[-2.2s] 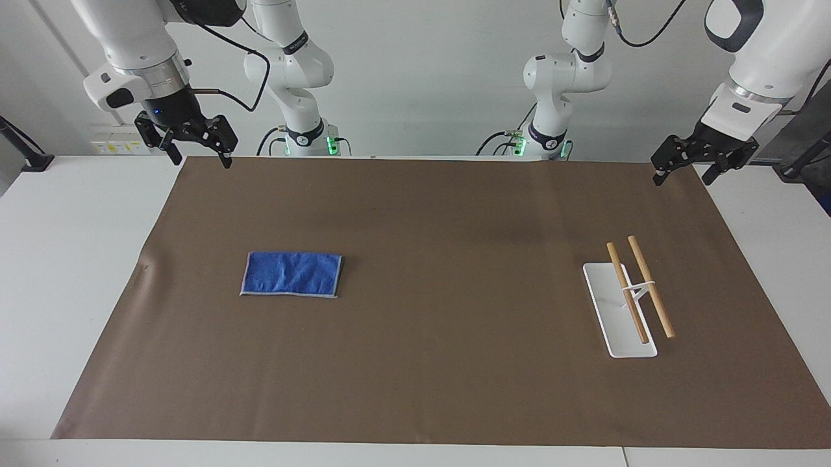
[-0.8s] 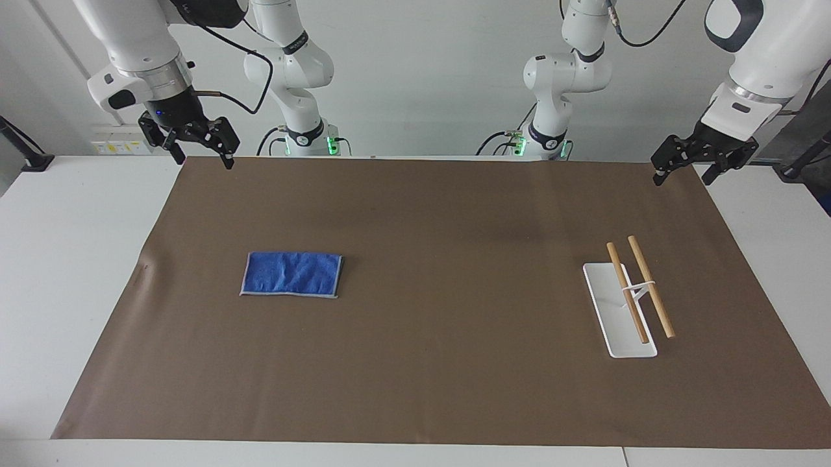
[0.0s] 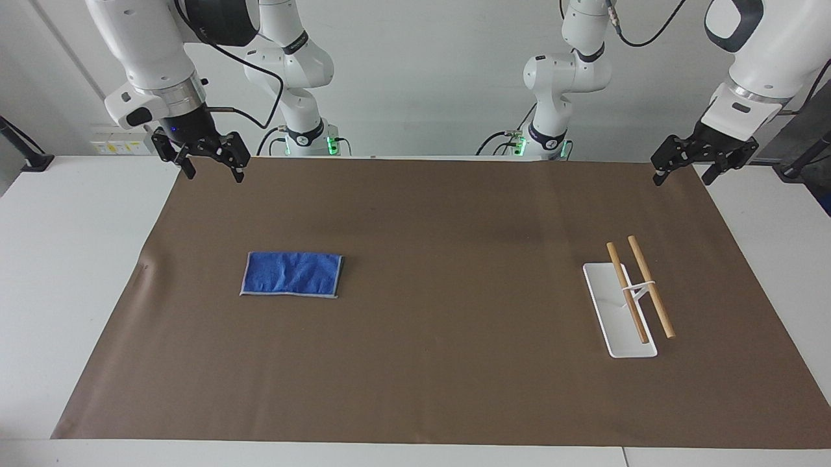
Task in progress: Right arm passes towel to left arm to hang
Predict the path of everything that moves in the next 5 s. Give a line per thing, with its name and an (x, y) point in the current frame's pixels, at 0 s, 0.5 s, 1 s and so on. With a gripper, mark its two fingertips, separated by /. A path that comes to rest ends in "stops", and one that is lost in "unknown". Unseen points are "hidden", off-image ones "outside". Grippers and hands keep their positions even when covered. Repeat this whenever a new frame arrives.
blue towel: (292, 274) (292, 274) (292, 274) (292, 274) (293, 274) (298, 277) (309, 279) (345, 262) (402, 234) (454, 208) (475, 202)
robot's left gripper: (659, 182)/(705, 181) (659, 182)/(705, 181) (659, 182)/(705, 181) (659, 182)/(705, 181) (659, 182)/(705, 181) (659, 182)/(705, 181) (659, 182)/(705, 181) (659, 182)/(705, 181) (659, 182)/(705, 181) (656, 181)/(702, 180) (617, 185)/(650, 182)
robot's right gripper: (193, 176)/(238, 179) (222, 226)/(263, 228) (248, 266)/(286, 267) (268, 273)/(304, 271) (268, 277)/(302, 275) (278, 279)/(296, 277) (297, 271)/(299, 271) (331, 256)/(333, 255) (397, 224)/(398, 224) (449, 202)/(450, 200) (476, 193)/(477, 192)

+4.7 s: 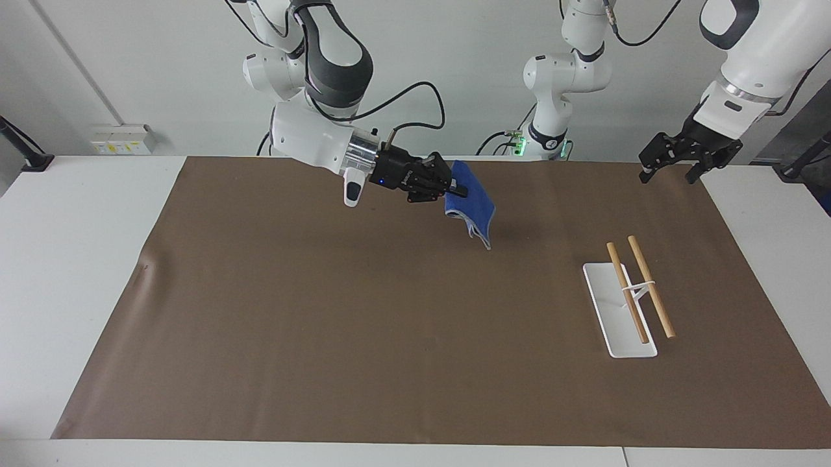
blue towel: (470, 201) (477, 202) (478, 202) (480, 201) (484, 198) (487, 196) (487, 196) (488, 197) (496, 216) (516, 243) (566, 267)
robot's left gripper: (644, 180)/(687, 180) (598, 190)/(624, 186) (552, 200)/(560, 186) (538, 220)/(533, 201) (511, 229)/(503, 209) (513, 228)/(500, 208) (507, 224)/(500, 216) (504, 222)/(504, 222) (516, 227)/(516, 226) (533, 237)/(532, 237) (587, 264)/(586, 263)
robot's right gripper: (465, 195)/(466, 194) (475, 194)/(476, 193) (474, 196)/(475, 195) (474, 197)/(475, 196) (483, 189)/(483, 188) (483, 189)/(483, 188) (483, 189)/(483, 188) (483, 189)/(483, 188) (468, 207)/(475, 198) (403, 246)/(435, 225) (323, 267)/(363, 256)

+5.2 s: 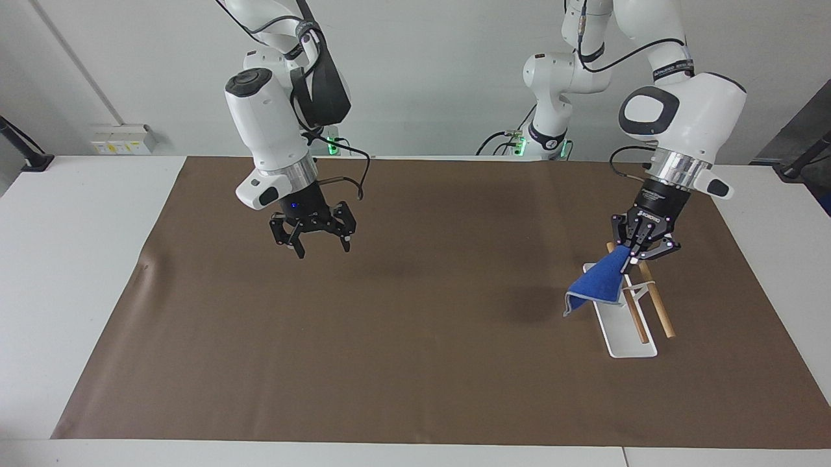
blue towel: (600, 280) (633, 284) (648, 284) (642, 288) (635, 295) stops
robot's left gripper: (626, 274)/(625, 273) (665, 279)/(663, 279) (692, 275)/(691, 274) (707, 273)/(690, 267) (726, 271)/(682, 253) (729, 271)/(683, 250) (666, 259)/(633, 234) (602, 241)/(594, 216) (611, 215)/(641, 203) (637, 192)/(684, 191) (640, 181)/(688, 181)
robot's right gripper: (303, 254)/(344, 249) (248, 217)/(292, 219) (195, 174)/(238, 180) (184, 167)/(227, 173) (188, 169)/(233, 173) stops

